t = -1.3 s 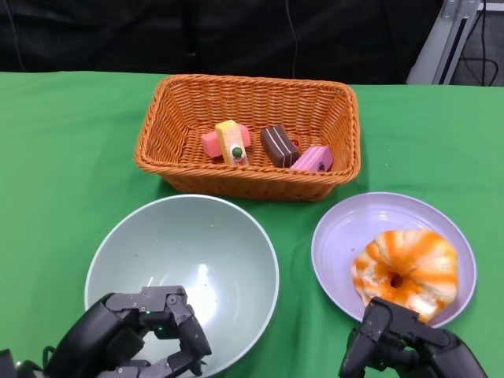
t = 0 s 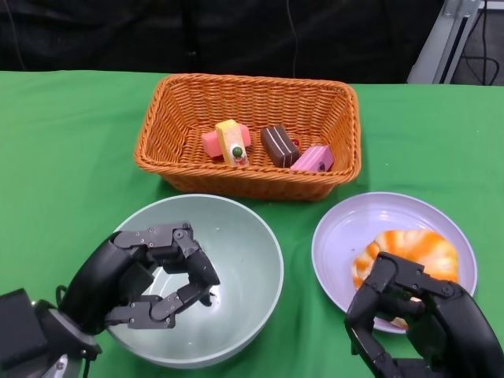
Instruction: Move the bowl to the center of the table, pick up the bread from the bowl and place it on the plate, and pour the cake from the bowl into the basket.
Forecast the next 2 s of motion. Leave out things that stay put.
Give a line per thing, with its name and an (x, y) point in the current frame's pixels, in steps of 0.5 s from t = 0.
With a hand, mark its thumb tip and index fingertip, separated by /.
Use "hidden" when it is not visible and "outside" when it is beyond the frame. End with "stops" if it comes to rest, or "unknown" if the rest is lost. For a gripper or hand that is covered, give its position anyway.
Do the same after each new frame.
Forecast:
left robot hand: (206, 287)/(217, 283) (209, 287)/(219, 282) (209, 296)/(220, 290) (209, 305)/(219, 298) (209, 324)/(219, 317)
right robot hand: (352, 328)/(348, 321) (352, 328)/(348, 321) (352, 334)/(348, 328) (354, 340)/(350, 334) (358, 345)/(354, 340)

